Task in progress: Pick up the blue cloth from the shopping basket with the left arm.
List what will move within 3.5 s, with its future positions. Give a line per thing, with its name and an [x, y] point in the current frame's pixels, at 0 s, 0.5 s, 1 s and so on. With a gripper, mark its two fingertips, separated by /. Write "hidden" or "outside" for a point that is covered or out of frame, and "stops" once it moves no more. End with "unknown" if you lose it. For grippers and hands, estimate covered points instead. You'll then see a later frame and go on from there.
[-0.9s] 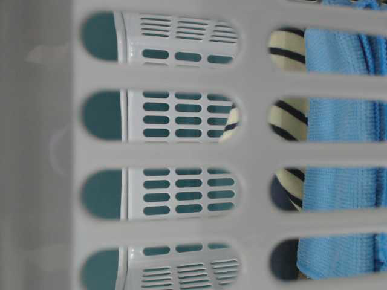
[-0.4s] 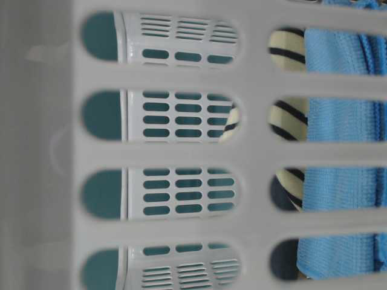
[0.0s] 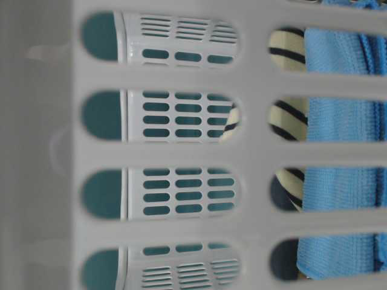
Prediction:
gripper: outside [111, 203]/[106, 192] [264, 147]/[250, 127] [383, 155]/[361, 144] [386, 155]/[376, 143] outside outside outside

